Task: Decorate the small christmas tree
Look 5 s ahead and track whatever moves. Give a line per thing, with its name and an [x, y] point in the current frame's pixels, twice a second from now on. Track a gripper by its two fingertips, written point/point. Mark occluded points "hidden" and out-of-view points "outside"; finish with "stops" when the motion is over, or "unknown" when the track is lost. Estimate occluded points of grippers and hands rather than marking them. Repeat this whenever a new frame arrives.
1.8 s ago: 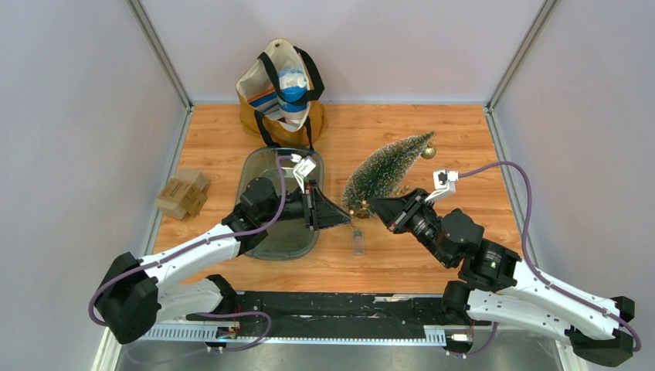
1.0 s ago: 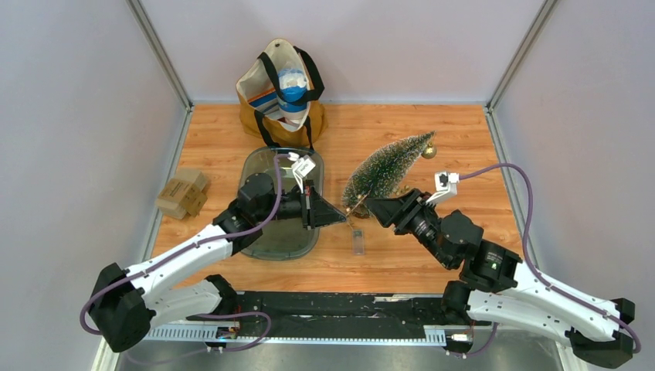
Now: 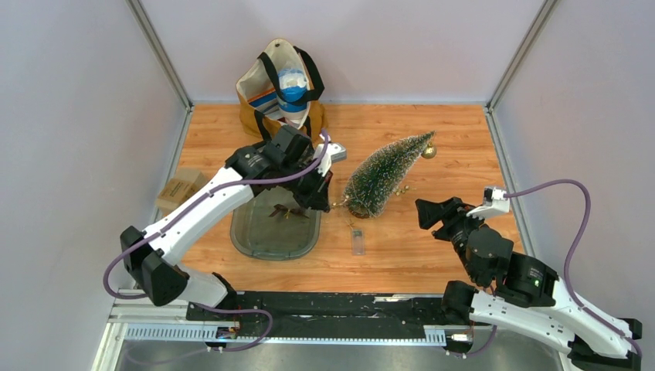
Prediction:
gold berry sprig: [341, 203] [350, 193] [353, 188] stops
robot's left gripper: [329, 210]/[329, 210] [340, 199]/[340, 199] [344, 195]/[344, 195] [348, 194]/[348, 194] [343, 186]/[348, 190] [330, 183]/[339, 191] [293, 188]/[313, 199] [271, 201]/[293, 207] [269, 207]/[291, 210] [274, 211]/[293, 212] [275, 215]/[291, 216]

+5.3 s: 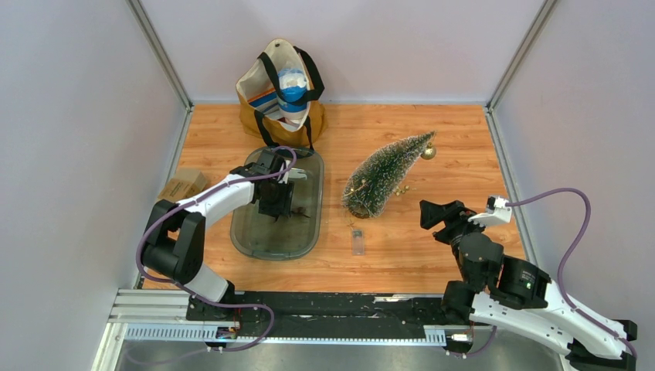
brown ribbon bow: [289, 212] [287, 211] [287, 204] [293, 201] [304, 208] [307, 213] stops
robot's left gripper: [277, 215]/[289, 216] [281, 215]/[281, 215] [279, 204]/[279, 204] [287, 198]/[287, 198] [299, 204]/[299, 204] [305, 208]/[305, 208] [304, 209]/[304, 209] [304, 205]/[304, 205] [304, 204]/[304, 204] [303, 204]/[303, 204] [297, 203]/[302, 208]
robot's right gripper: [423, 202]/[443, 210] [423, 202]/[443, 210] [421, 202]/[441, 211] [410, 202]/[430, 205] [347, 219]/[365, 204] [319, 224]/[339, 211] [306, 221]/[323, 212] [303, 221]/[318, 215] [300, 220]/[310, 216] [305, 217]/[305, 217] [310, 220]/[310, 220]

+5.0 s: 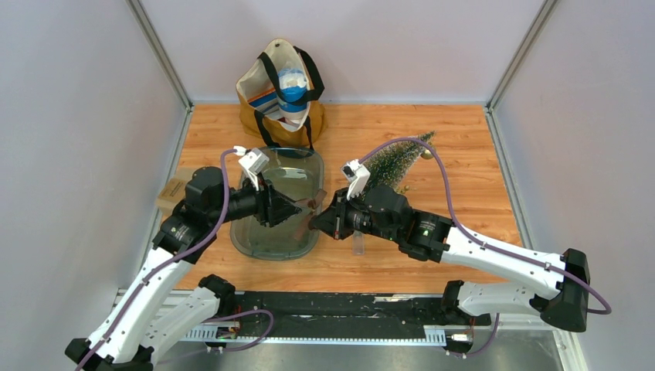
brown ribbon bow: [312, 210] [318, 212] [321, 211] [325, 206] [322, 209] [316, 213] stops
robot's left gripper: [295, 202]/[302, 208] [290, 194]/[305, 199] [307, 202]/[315, 201] [306, 209]/[315, 207] [312, 202]/[318, 201] [313, 202]/[318, 202] [313, 205]/[318, 205] [315, 203]/[320, 204] [313, 205]/[318, 206] stops
robot's right gripper: [311, 220]/[311, 220] [322, 223]/[322, 223] [323, 223]/[323, 223] [330, 215]/[330, 215] [324, 221]/[324, 221] [319, 225]/[319, 225] [320, 223]/[320, 223] [315, 224]/[315, 224] [315, 226]/[315, 225] [315, 225]/[315, 225] [314, 225]/[321, 222]

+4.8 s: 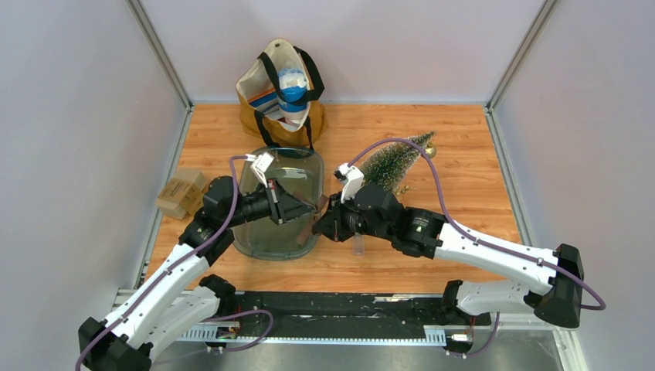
brown ribbon bow: [313, 214] [311, 212] [309, 210] [311, 209] [325, 206] [348, 202] [370, 197] [368, 204] [368, 207] [370, 205] [371, 195]
robot's left gripper: [315, 207]/[315, 207] [310, 203]/[310, 203] [308, 200]/[308, 200] [308, 199]/[308, 199] [304, 197]/[311, 198] [305, 166]/[316, 175] [331, 165]/[338, 179] [354, 174]/[361, 194] [365, 188]/[365, 190] [366, 189]/[366, 189] [366, 181]/[366, 181]
robot's right gripper: [314, 225]/[316, 225] [318, 222]/[330, 217] [311, 222]/[325, 217] [315, 219]/[315, 219] [327, 219]/[327, 219] [383, 202]/[383, 202] [396, 193]/[396, 193] [390, 198]/[390, 198] [389, 200]/[389, 200] [396, 213]/[403, 202] [417, 211]/[439, 198]

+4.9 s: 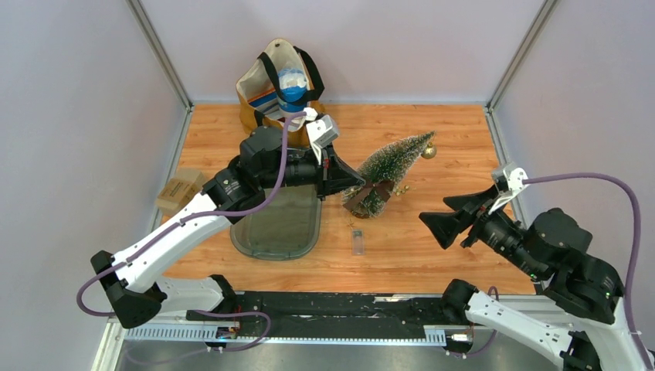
brown ribbon bow: [370, 195] [376, 202] [376, 204] [381, 198] [387, 189] [388, 188] [389, 184] [390, 176] [391, 172] stops
robot's left gripper: [365, 181]/[365, 181] [370, 190]/[370, 190] [372, 191]/[372, 191] [372, 190]/[372, 190] [381, 178]/[381, 178] [382, 167]/[382, 167] [385, 166]/[385, 166] [385, 160]/[385, 160] [384, 155]/[384, 155] stops
robot's right gripper: [420, 212]/[442, 198] [388, 207]/[408, 194] [388, 207]/[396, 198] [399, 198]/[399, 198] [405, 189]/[405, 189] [407, 190]/[407, 190] [409, 186]/[409, 186] [412, 175]/[412, 175] [412, 168]/[412, 168] stops

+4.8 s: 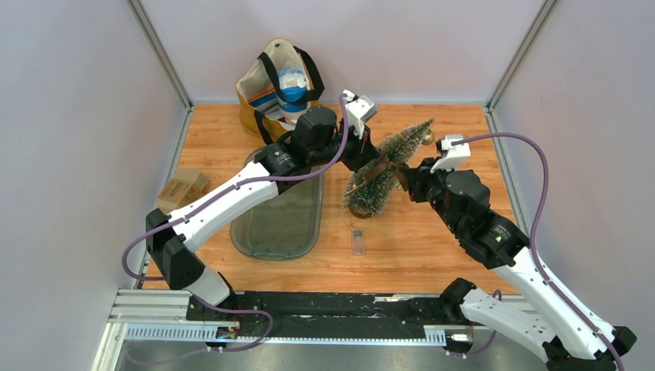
robot's left gripper: [380, 154]/[380, 154] [379, 155]/[379, 155] [380, 156]/[380, 156] [376, 157]/[381, 162] [373, 156]/[379, 162] [368, 154]/[378, 162] [367, 153]/[377, 162] [353, 153]/[366, 163] [337, 169]/[351, 179] [317, 203]/[333, 210] [300, 215]/[317, 219]
robot's right gripper: [407, 169]/[408, 169] [409, 168]/[410, 168] [408, 169]/[417, 169] [407, 171]/[421, 171] [406, 172]/[423, 172] [407, 172]/[427, 172] [407, 174]/[428, 174] [408, 176]/[429, 176] [415, 178]/[443, 180] [445, 183]/[474, 194] [445, 188]/[475, 199]

